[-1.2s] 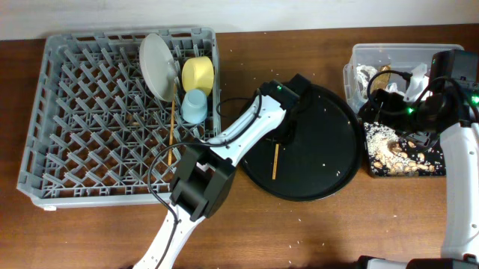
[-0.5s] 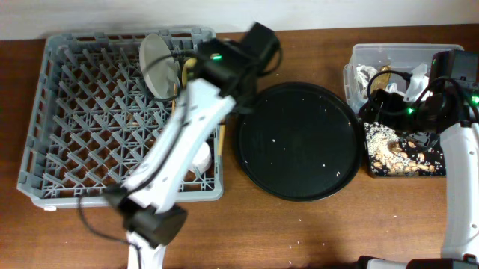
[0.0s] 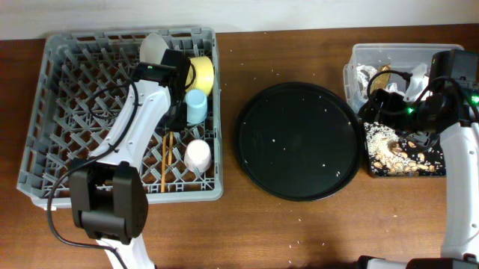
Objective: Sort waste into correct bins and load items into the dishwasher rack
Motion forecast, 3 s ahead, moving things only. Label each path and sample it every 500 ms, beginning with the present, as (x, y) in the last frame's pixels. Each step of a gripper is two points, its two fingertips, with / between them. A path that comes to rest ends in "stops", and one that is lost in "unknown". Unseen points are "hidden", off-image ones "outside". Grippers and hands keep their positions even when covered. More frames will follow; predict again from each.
robot's left gripper: (155, 129)/(171, 129) (77, 182)/(135, 175) (99, 166)/(144, 159) (116, 173)/(158, 170) stops
robot's right gripper: (360, 112)/(395, 128) (360, 112)/(395, 128) (360, 112)/(395, 128) (360, 112)/(395, 128) (360, 112)/(395, 128) (338, 144)/(381, 135) (317, 172)/(354, 158)

